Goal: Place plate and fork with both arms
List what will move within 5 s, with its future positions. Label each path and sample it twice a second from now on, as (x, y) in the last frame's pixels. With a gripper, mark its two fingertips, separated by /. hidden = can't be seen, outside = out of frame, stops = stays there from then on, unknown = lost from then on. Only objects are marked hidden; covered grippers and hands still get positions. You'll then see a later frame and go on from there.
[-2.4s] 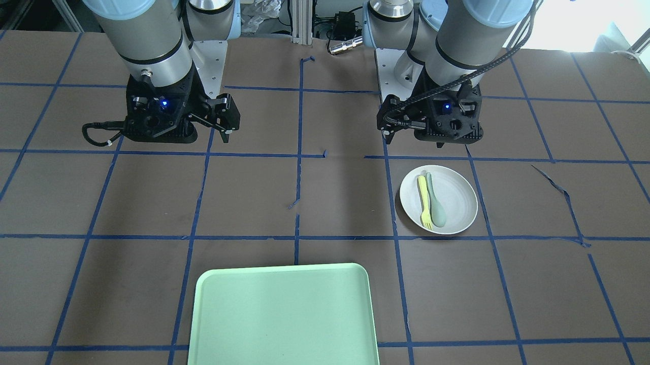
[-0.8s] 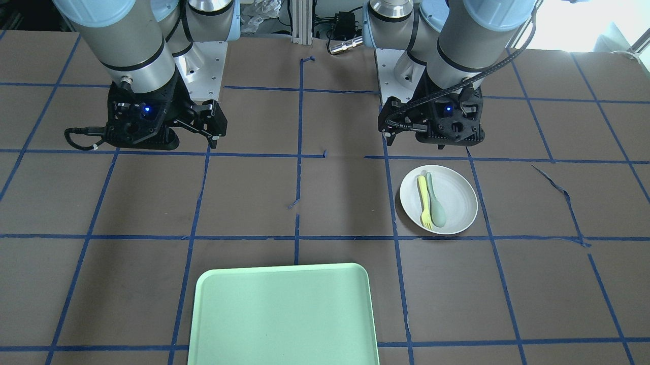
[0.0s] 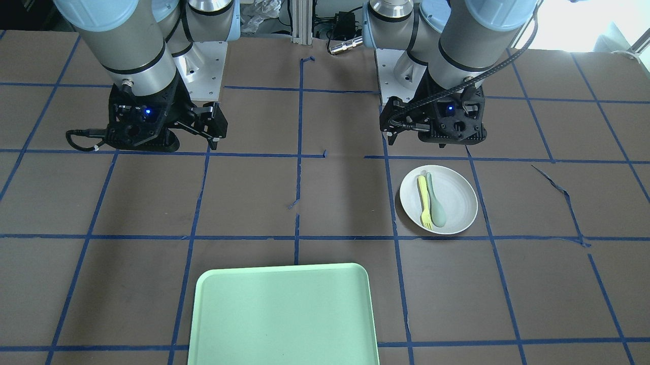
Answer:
white round plate: (439, 200) (439, 200) (439, 200) (439, 200) (439, 200) (439, 200) (440, 201) (449, 210) (457, 219) (402, 263) (340, 311)
yellow plastic fork: (425, 202) (425, 202) (425, 202) (425, 202) (425, 202) (425, 202) (426, 203) (433, 213) (441, 223) (386, 268) (325, 316)
pale green spoon: (435, 201) (435, 201) (435, 201) (435, 201) (435, 201) (435, 201) (436, 202) (444, 211) (451, 219) (398, 262) (339, 307)
robot's left gripper: (438, 144)/(392, 142) (438, 144)/(392, 142) (445, 152)/(401, 151) (496, 176)/(458, 178) (507, 188)/(475, 190) (487, 193)/(463, 194) (476, 196)/(466, 195) (479, 200)/(477, 200) (494, 209)/(493, 209) (456, 243)/(455, 243) (385, 299)/(384, 299)

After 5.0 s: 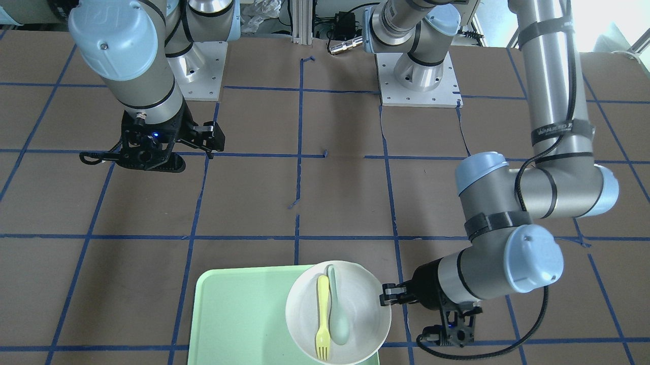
white round plate: (338, 312) (299, 317) (288, 315) stops
yellow plastic fork: (323, 317) (285, 322) (275, 320) stops
pale green spoon: (337, 308) (299, 314) (289, 311) stops
robot's left gripper: (383, 300)/(382, 300) (343, 309)/(341, 309) (335, 307)/(331, 307) (375, 308)/(342, 309) (431, 246)/(388, 248) (469, 210)/(424, 214) (467, 202)/(423, 206) (465, 200)/(421, 203) stops
robot's right gripper: (210, 154)/(163, 151) (212, 154)/(165, 150) (212, 155)/(165, 151) (215, 185)/(167, 182) (230, 250)/(184, 246) (256, 288)/(219, 288) (277, 314)/(247, 314) (283, 319)/(259, 319) (282, 317)/(263, 317) stops

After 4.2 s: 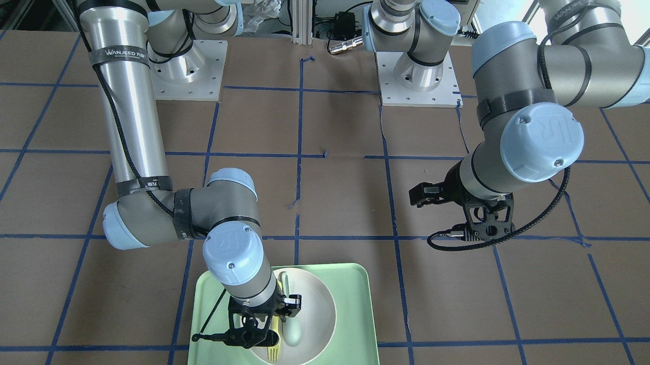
yellow plastic fork: (275, 320) (275, 320) (274, 320) (272, 321) (269, 323) (240, 326) (229, 323) stops
robot's left gripper: (463, 199)/(420, 203) (463, 199)/(420, 202) (462, 198)/(419, 202) (462, 198)/(419, 202) (462, 198)/(419, 202) (462, 199)/(420, 202) (462, 199)/(419, 202) (462, 199)/(419, 202) (464, 199)/(420, 203) (469, 181)/(423, 187) (471, 169)/(424, 174)
robot's right gripper: (284, 316)/(265, 316) (285, 315)/(266, 315) (282, 315)/(266, 315) (278, 315)/(271, 315) (276, 315)/(269, 314) (246, 320)/(239, 321) (232, 315)/(225, 316) (238, 313)/(213, 316) (217, 274)/(169, 279) (202, 181)/(150, 183) (201, 145)/(149, 145)

